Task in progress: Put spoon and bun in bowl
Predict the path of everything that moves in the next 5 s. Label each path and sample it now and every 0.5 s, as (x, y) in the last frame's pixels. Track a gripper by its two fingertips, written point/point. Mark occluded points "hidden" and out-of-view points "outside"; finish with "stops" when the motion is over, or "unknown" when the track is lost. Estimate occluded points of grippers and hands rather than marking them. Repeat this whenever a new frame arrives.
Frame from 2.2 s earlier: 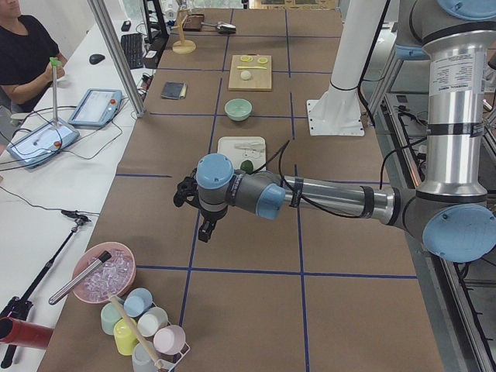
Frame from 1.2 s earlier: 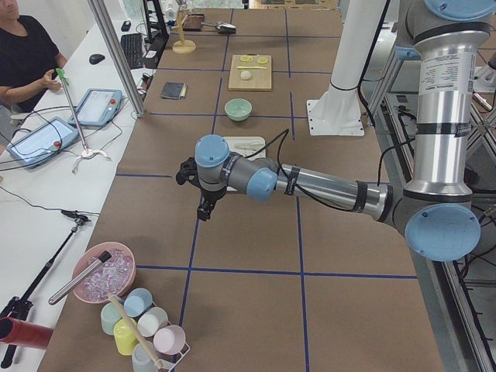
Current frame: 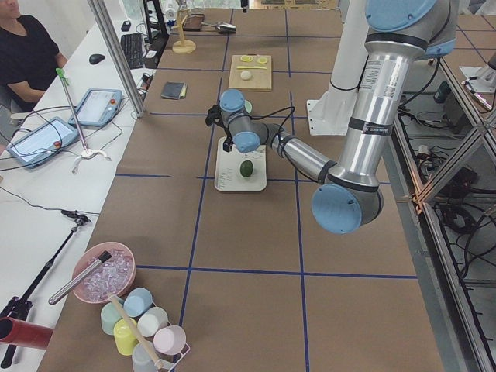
white spoon: hidden (249, 146) (249, 146) (249, 146) (249, 145) (248, 139) (243, 123) (238, 108) hidden hidden hidden
left black gripper (near arm): (226, 152)/(229, 149) (230, 151)/(232, 148) (233, 151)/(236, 148) (236, 151)/(239, 149) (239, 150)/(241, 148) (238, 142)/(241, 141) (233, 125)/(236, 123) (228, 108)/(230, 106) (224, 115)/(226, 113) (220, 123)/(223, 121) (217, 130)/(219, 127)
right black gripper (far arm): (245, 13)/(245, 11) (245, 14)/(245, 11) (245, 14)/(245, 12) (245, 14)/(245, 12) (245, 15)/(245, 12) (245, 15)/(245, 12) (244, 14)/(244, 12) (244, 14)/(244, 12) (244, 28)/(244, 26) (244, 43)/(244, 40) (244, 56)/(244, 53)

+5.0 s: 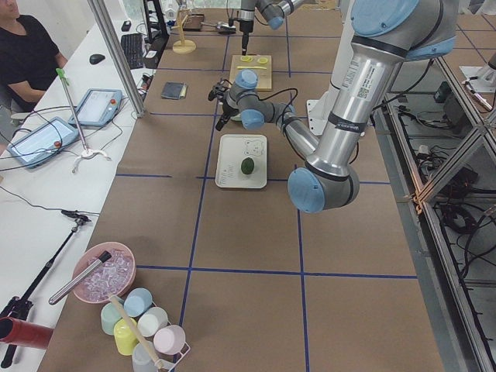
left black gripper (near arm): (217, 130)/(219, 127) (217, 134)/(219, 131) (216, 137)/(219, 134) (216, 140)/(219, 137) (216, 140)/(219, 137) (213, 144)/(216, 140) (209, 150)/(213, 147) (206, 157)/(209, 153) (204, 164)/(207, 160) (202, 177)/(205, 173) (197, 207)/(201, 203)
right black gripper (far arm): (244, 56)/(244, 53) (245, 64)/(245, 60) (246, 72)/(246, 68) (246, 77)/(246, 73) (247, 75)/(247, 72) (247, 77)/(247, 74) (246, 84)/(246, 80) (245, 90)/(245, 87) (243, 89)/(244, 85) (243, 79)/(244, 75) (247, 50)/(248, 46)

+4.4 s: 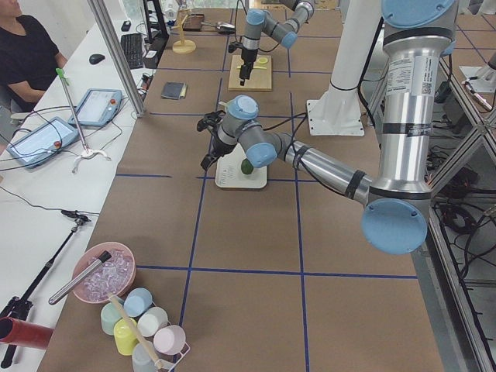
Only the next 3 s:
left black gripper (near arm): (203, 170)/(206, 166) (198, 200)/(202, 196) (194, 230)/(198, 226) (196, 240)/(200, 236) (197, 239)/(202, 236) (195, 238)/(200, 234) (193, 236)/(198, 232)
right black gripper (far arm): (242, 86)/(243, 82) (246, 57)/(247, 54) (250, 28)/(251, 25) (252, 16)/(252, 13) (251, 14)/(251, 12) (249, 15)/(249, 13) (246, 16)/(247, 14)

